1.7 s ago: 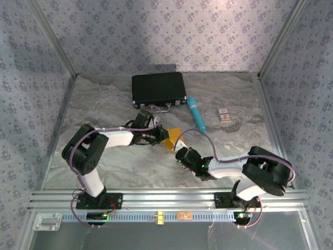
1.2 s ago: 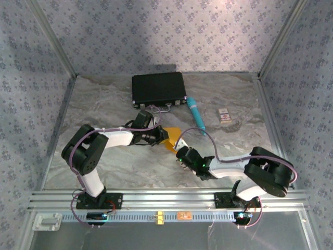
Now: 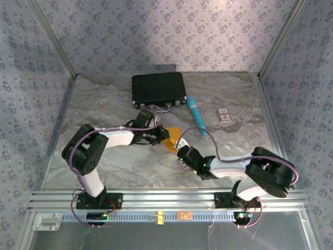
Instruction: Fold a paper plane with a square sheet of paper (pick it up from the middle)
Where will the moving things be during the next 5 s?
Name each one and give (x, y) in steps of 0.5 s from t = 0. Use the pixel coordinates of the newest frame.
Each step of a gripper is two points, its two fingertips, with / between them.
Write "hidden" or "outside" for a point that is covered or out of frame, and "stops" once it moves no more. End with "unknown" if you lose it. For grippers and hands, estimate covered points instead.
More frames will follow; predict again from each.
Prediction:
robot's left gripper: (169, 138)/(170, 137) (169, 138)/(170, 137) (162, 135)/(168, 131) (161, 135)/(167, 131) (163, 137)/(167, 134) (168, 141)/(170, 140) (168, 144)/(169, 144) (168, 144)/(169, 144) (168, 144)/(169, 144) (171, 140)/(173, 139) (174, 140)/(175, 139)

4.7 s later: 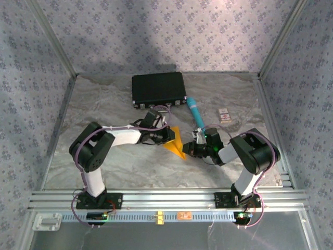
robot's right gripper: (180, 150)/(180, 150) (180, 150)/(180, 150) (180, 150)/(180, 150) (180, 150)/(180, 150) (180, 149)/(181, 150) (180, 151)/(182, 152) (181, 151)/(182, 152) (183, 154)/(184, 154) (183, 155)/(184, 156) stops

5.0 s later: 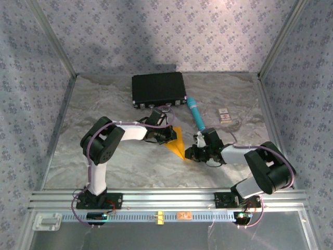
robot's right gripper: (184, 157)/(185, 157) (185, 158)/(185, 158) (185, 159)/(186, 159) (186, 160)/(186, 160) (187, 161)/(187, 162) (190, 159)/(190, 159) (179, 152)/(179, 152) (181, 156)/(181, 157) (184, 159)/(184, 159) (188, 163)/(188, 163) (182, 152)/(182, 152)

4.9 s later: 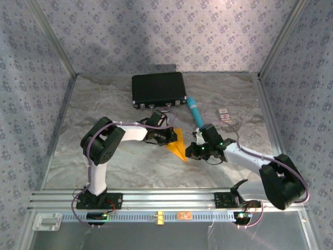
robot's left gripper: (176, 141)/(177, 141) (176, 141)/(177, 141) (176, 141)/(177, 141) (177, 141)/(178, 141) (178, 147)/(178, 147) (175, 143)/(175, 142) (178, 142)/(178, 142) (173, 136)/(173, 136) (170, 132)/(170, 132) (168, 131)/(168, 131) (165, 129)/(165, 129)
robot's right gripper: (185, 155)/(185, 155) (177, 147)/(177, 147) (180, 152)/(180, 152) stops

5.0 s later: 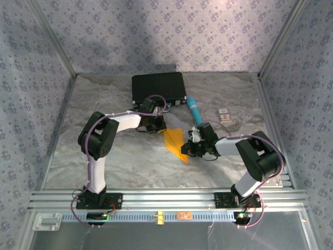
robot's left gripper: (164, 129)/(165, 129) (168, 127)/(169, 127) (175, 141)/(176, 140) (175, 141)/(176, 141) (176, 141)/(176, 141) (176, 141)/(176, 141) (175, 141)/(176, 141) (173, 141)/(174, 141) stops
robot's right gripper: (180, 153)/(180, 153) (180, 153)/(180, 153) (180, 153)/(180, 153) (178, 150)/(178, 150) (181, 155)/(181, 155) (186, 163)/(187, 163) (190, 166)/(191, 166) (188, 159)/(192, 161) (187, 158)/(192, 161) (186, 159)/(190, 161) (179, 152)/(180, 153)

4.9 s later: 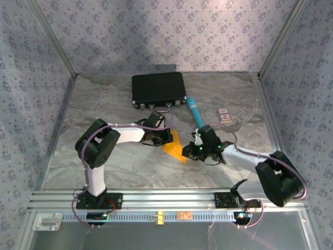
robot's left gripper: (172, 141)/(172, 141) (171, 141)/(172, 141) (173, 140)/(174, 140) (171, 140)/(172, 140) (164, 134)/(165, 133) (165, 131)/(166, 131) (170, 141)/(171, 140) stops
robot's right gripper: (181, 154)/(183, 155) (177, 153)/(177, 153) (180, 156)/(180, 156) (180, 156)/(180, 156) (180, 155)/(180, 155) (180, 155)/(180, 155) (179, 154)/(179, 154) (172, 149)/(173, 149) (182, 158)/(183, 159) (186, 161)/(188, 162) (185, 160)/(189, 163)

